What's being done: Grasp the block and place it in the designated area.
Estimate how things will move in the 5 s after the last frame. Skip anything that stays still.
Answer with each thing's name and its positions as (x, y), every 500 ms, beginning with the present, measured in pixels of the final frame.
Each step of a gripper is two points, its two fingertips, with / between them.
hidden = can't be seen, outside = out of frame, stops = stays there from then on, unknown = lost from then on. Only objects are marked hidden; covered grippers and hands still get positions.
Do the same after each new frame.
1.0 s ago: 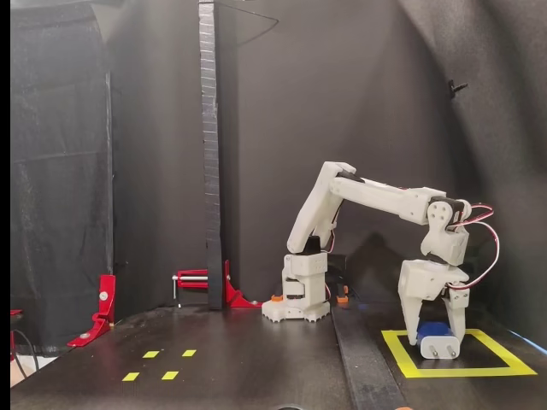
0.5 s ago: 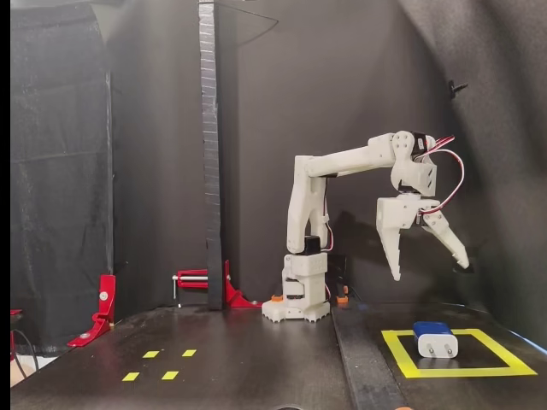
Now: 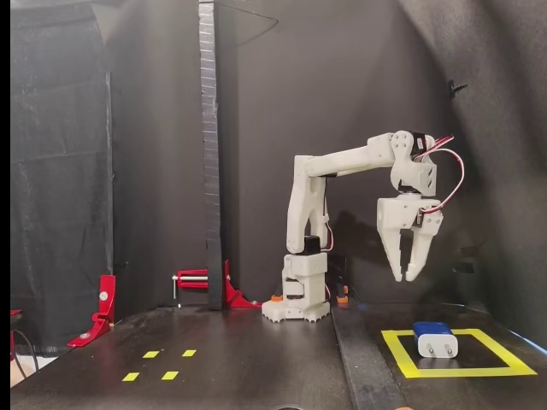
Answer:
gripper: (399, 279)/(409, 279) (402, 281)/(408, 279) (404, 284)/(409, 284) (392, 288)/(395, 290) (325, 300)/(325, 301) (257, 311)/(256, 313) (261, 272)/(258, 274) (266, 270)/(264, 270) (272, 268)/(270, 266) (280, 304)/(279, 304) (283, 318)/(283, 320)

